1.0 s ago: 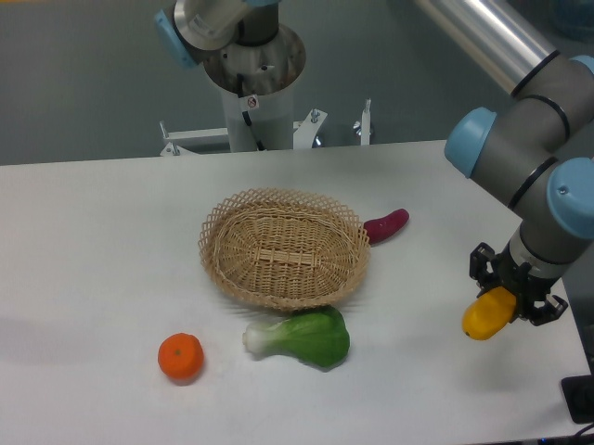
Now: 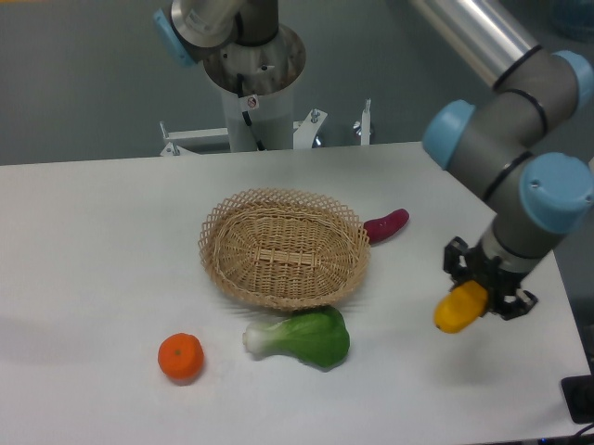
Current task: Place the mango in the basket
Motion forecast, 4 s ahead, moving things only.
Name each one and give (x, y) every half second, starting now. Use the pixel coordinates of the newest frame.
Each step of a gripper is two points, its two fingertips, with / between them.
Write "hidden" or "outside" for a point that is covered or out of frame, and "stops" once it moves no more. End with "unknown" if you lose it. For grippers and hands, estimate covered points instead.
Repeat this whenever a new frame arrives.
yellow mango: (466, 302) (384, 293) (319, 279) (279, 273) (261, 267) stops
gripper: (480, 308)/(463, 295) (399, 295)/(386, 281) (326, 281)/(315, 265) (276, 274)/(266, 254) (263, 283)/(246, 240) (303, 298)/(280, 254) (411, 324)/(373, 283) (500, 315)/(457, 274) (525, 317)/(480, 277)

